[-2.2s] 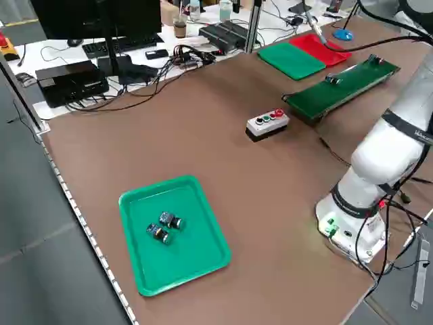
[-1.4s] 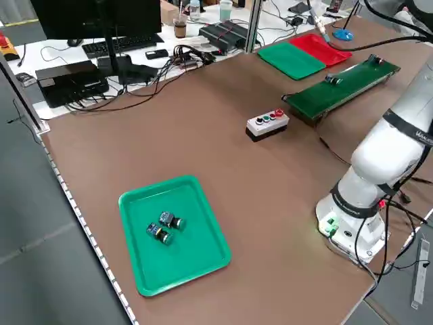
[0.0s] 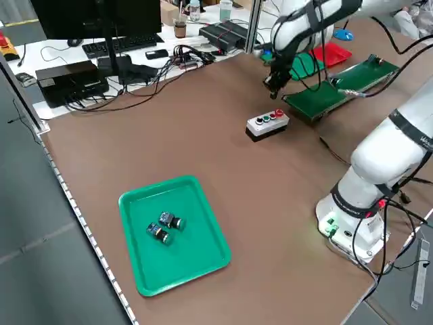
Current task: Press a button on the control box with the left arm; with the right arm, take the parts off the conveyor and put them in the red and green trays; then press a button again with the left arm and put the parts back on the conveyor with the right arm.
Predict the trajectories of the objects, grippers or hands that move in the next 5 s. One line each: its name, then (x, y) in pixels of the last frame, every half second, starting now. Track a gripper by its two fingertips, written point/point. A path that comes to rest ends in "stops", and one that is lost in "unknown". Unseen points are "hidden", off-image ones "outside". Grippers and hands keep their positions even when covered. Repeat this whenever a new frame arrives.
left gripper: (272, 98)/(274, 99) (273, 109)/(275, 110) (274, 114)/(276, 115) (273, 115)/(275, 116) (273, 116)/(275, 116) (271, 108)/(273, 109) (268, 96)/(271, 97) (266, 84)/(268, 84) outside outside outside

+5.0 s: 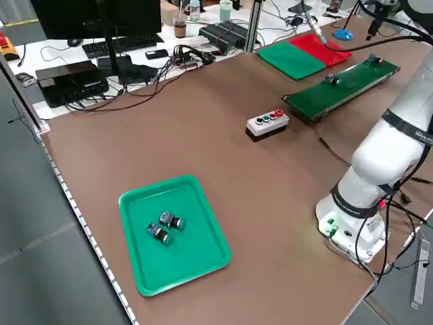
small black push-button part with red cap: (375, 60) (375, 60) (375, 60) (375, 60) (375, 60) (367, 56) (352, 49) (338, 45) (330, 48) (326, 50) (326, 51)
right gripper: (367, 39)/(369, 41) (367, 46)/(372, 48) (368, 52)/(375, 56) (369, 57)/(376, 61) (370, 58)/(376, 61) (362, 55)/(367, 57) (347, 48)/(352, 50) (334, 43)/(339, 45) (326, 47)/(331, 49) (322, 48)/(328, 51) (320, 48)/(327, 52)

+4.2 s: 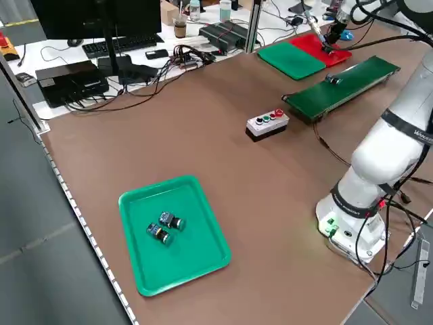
right gripper: (323, 48)/(328, 51) (321, 48)/(328, 52) (319, 48)/(327, 52) (322, 49)/(331, 53) (329, 50)/(339, 54) (336, 52)/(346, 55) (336, 58)/(346, 61) (332, 67)/(341, 71) (328, 76)/(337, 81) (327, 78)/(334, 83) (327, 78)/(333, 82)

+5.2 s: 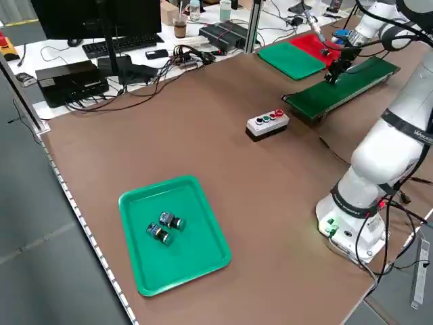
small black push-button part with green cap: (332, 80) (325, 72) (318, 64) (311, 59) (307, 59) (305, 59) (303, 59) stops
right gripper: (327, 79)/(332, 82) (320, 70)/(325, 74) (313, 62)/(319, 66) (307, 57)/(312, 61) (302, 57)/(308, 60) (300, 57)/(306, 60) (298, 57)/(305, 61) (297, 53)/(304, 58) (303, 39)/(312, 43) (321, 17)/(330, 21) outside

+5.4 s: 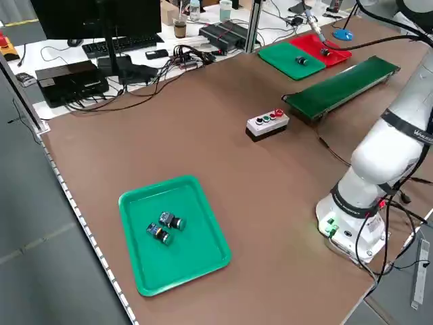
left gripper: outside outside outside (254, 58)/(256, 59) (262, 84)/(265, 85) (268, 105)/(271, 106) (267, 109)/(270, 110) (267, 114)/(269, 114) (266, 117)/(268, 117) (265, 110)/(267, 110) (261, 87)/(264, 88)

